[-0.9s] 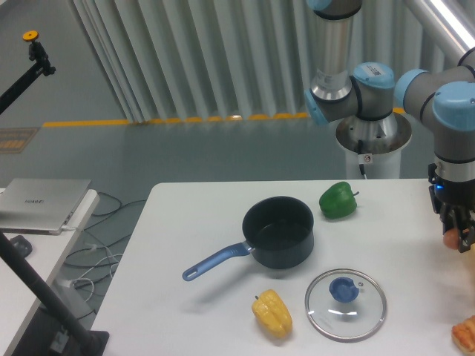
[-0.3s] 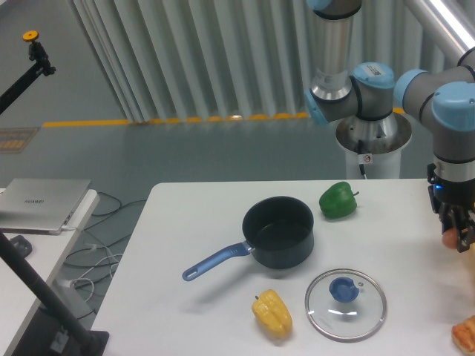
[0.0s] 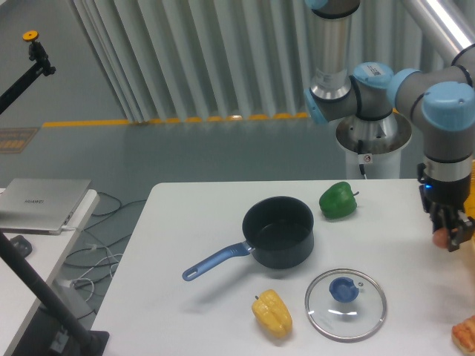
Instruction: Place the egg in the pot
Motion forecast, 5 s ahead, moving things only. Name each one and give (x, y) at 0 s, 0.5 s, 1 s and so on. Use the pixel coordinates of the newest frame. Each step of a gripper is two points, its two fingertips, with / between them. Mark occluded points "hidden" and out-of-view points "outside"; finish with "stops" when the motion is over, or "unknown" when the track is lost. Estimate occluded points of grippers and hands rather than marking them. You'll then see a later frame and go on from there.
brown egg: (442, 237) (395, 236) (344, 229) (300, 215) (279, 205) (274, 213) (273, 220) (274, 225) (275, 231) stops
robot gripper: (453, 248)/(439, 234) (405, 245)/(393, 231) (352, 237)/(342, 225) (306, 222)/(298, 211) (281, 211)/(278, 200) (276, 218)/(273, 209) (275, 225)/(272, 215) (276, 231)/(273, 221) (277, 237)/(274, 226) stops

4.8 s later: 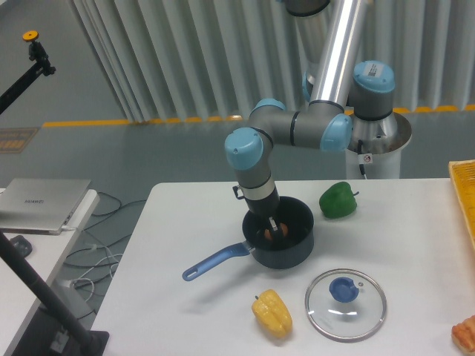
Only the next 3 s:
brown egg: (276, 231) (277, 231) (277, 234) (281, 237) (291, 239) stops
robot gripper: (278, 237)/(275, 227) (278, 237)/(275, 227) (279, 240)/(275, 226) (278, 237)/(274, 220) (287, 228)/(279, 210) (328, 222)/(314, 205) (362, 223)/(346, 205)

